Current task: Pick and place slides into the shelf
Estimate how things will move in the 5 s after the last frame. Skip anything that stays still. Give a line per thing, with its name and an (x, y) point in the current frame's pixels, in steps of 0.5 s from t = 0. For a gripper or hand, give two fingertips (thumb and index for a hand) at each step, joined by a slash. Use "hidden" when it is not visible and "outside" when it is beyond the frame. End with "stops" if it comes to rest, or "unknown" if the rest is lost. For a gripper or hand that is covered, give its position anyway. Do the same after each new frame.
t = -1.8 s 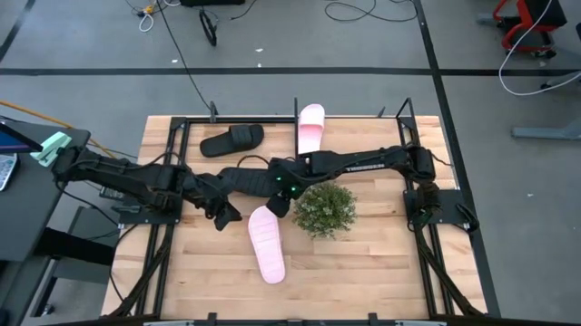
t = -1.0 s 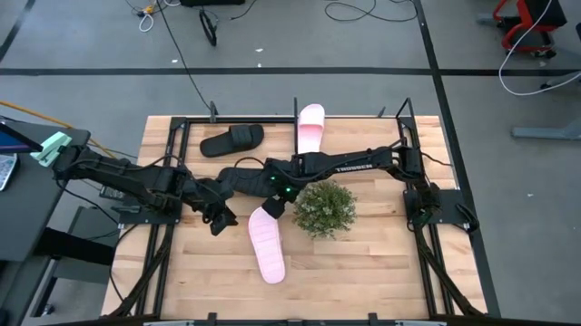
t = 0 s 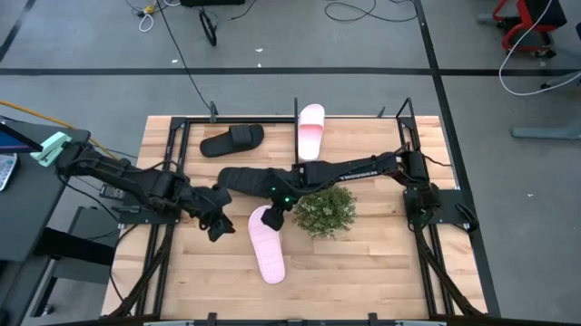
pink slide sandal: (267, 244) (267, 244) (267, 244) (267, 244) (267, 244) (267, 244) (267, 244) (266, 244) (263, 244) (271, 234) (278, 224)
robot's left gripper: (233, 226)/(235, 232) (234, 225)/(237, 231) (242, 229)/(245, 235) (248, 247)/(250, 254) (248, 247)/(250, 255) (249, 246)/(251, 254) stops
robot's right gripper: (263, 224)/(270, 210) (272, 237)/(277, 219) (306, 266)/(317, 249) (289, 274)/(303, 270) (285, 254)/(298, 253) (278, 254)/(291, 252) (271, 258)/(283, 256) (270, 262)/(281, 260) (268, 265)/(271, 264) (260, 279)/(263, 277) (275, 269)/(279, 267)

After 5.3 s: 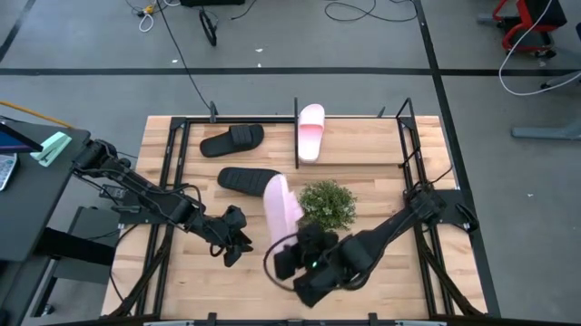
pink slide sandal: (282, 217) (302, 165) (309, 132) (331, 125) (351, 123) stops
robot's left gripper: (252, 244)/(253, 250) (251, 246)/(252, 253) (255, 236)/(256, 243) (264, 184)/(267, 189) (260, 142)/(264, 146) (261, 136)/(264, 140) stops
robot's right gripper: (286, 242)/(290, 241) (307, 193)/(311, 192) (313, 158)/(317, 157) (339, 144)/(344, 143) (352, 143)/(356, 142) (356, 136)/(359, 135) stops

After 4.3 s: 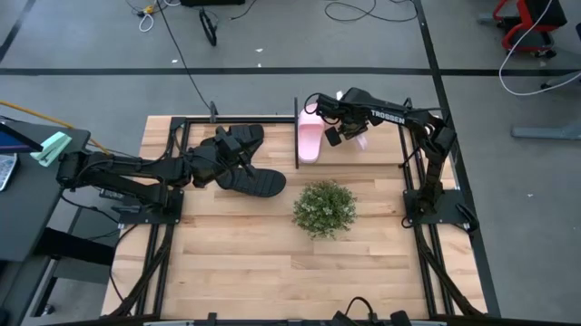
pink slide sandal: (351, 122) (350, 123) (349, 124) (348, 125) (340, 129) stops
robot's right gripper: (355, 133)/(359, 132) (353, 133)/(356, 132) (356, 137)/(359, 135) (347, 142)/(350, 140) (337, 147)/(347, 143) (331, 143)/(342, 139) (331, 136)/(338, 134) (333, 137)/(340, 135) (331, 140)/(338, 138) (326, 137)/(333, 134) (339, 120)/(346, 115)

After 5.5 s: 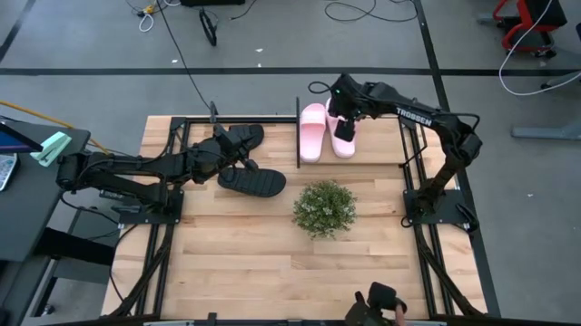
human hand: (385, 321)/(399, 305) (384, 321)/(397, 304) (384, 321)/(396, 305) (385, 322)/(396, 309) (386, 323)/(397, 312) (383, 324)/(392, 315) (380, 323)/(389, 314) (379, 322)/(388, 313) outside outside outside
robot's left gripper: (258, 135)/(259, 136) (258, 136)/(259, 137) (258, 136)/(259, 137) (258, 136)/(259, 136) (258, 136)/(259, 136) (258, 136)/(259, 137) (258, 136)/(259, 137) (258, 138)/(258, 138) (262, 144)/(262, 144) (240, 144)/(241, 145) (237, 161)/(238, 162)
robot's right gripper: (341, 124)/(346, 110) (341, 124)/(345, 111) (345, 124)/(349, 112) (346, 120)/(348, 117) (351, 117)/(351, 116) (343, 122)/(343, 122) (338, 127)/(341, 122) (334, 131)/(337, 122) (312, 106)/(317, 98) (296, 155)/(299, 146) (287, 185)/(288, 174)

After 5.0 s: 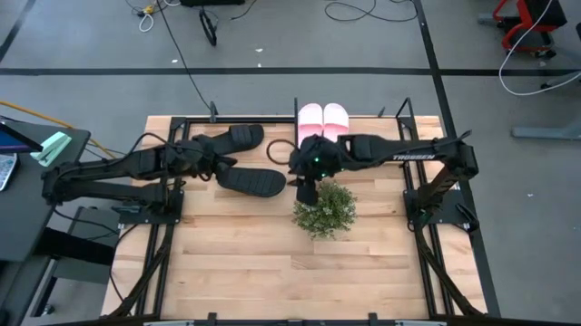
robot's left gripper: (237, 161)/(238, 162) (238, 169)/(239, 170) (238, 167)/(239, 168) (235, 160)/(236, 162) (229, 157)/(231, 159) (229, 157)/(231, 160) (228, 158)/(230, 160) (227, 167)/(229, 171) (231, 180)/(232, 193) (240, 177)/(242, 195) (235, 179)/(238, 196)
robot's right gripper: (287, 185)/(288, 174) (281, 184)/(283, 174) (277, 168)/(284, 164) (273, 172)/(278, 165) (273, 184)/(275, 174) (276, 186)/(272, 170) (274, 192)/(269, 175) (256, 172)/(258, 154) (252, 139)/(259, 124) (253, 141)/(260, 125) (260, 142)/(266, 126)

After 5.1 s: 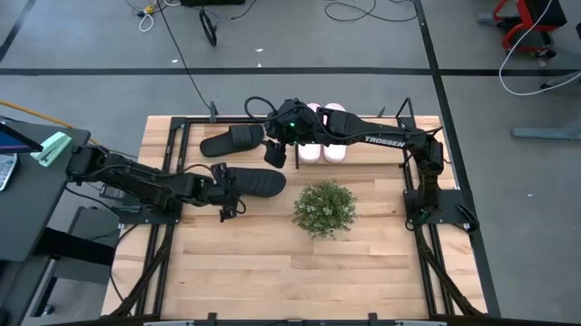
black slide sandal: (252, 181) (254, 181) (255, 180) (255, 179) (256, 169) (264, 180) (279, 207) (282, 213) stops
robot's left gripper: (237, 179)/(241, 196) (244, 183)/(247, 200) (243, 180)/(245, 192) (246, 182)/(248, 189) (242, 182)/(244, 187) (241, 138)/(241, 138) (238, 156)/(240, 158) (244, 188)/(246, 190) (249, 192)/(251, 194) (250, 190)/(252, 193) (260, 190)/(259, 197)
robot's right gripper: (260, 142)/(266, 126) (260, 143)/(266, 127) (259, 143)/(265, 128) (260, 143)/(265, 130) (276, 128)/(281, 115) (312, 122)/(317, 109) (320, 127)/(325, 114) (311, 139)/(316, 127) (298, 155)/(303, 144) (293, 157)/(299, 148) (293, 156)/(300, 147)

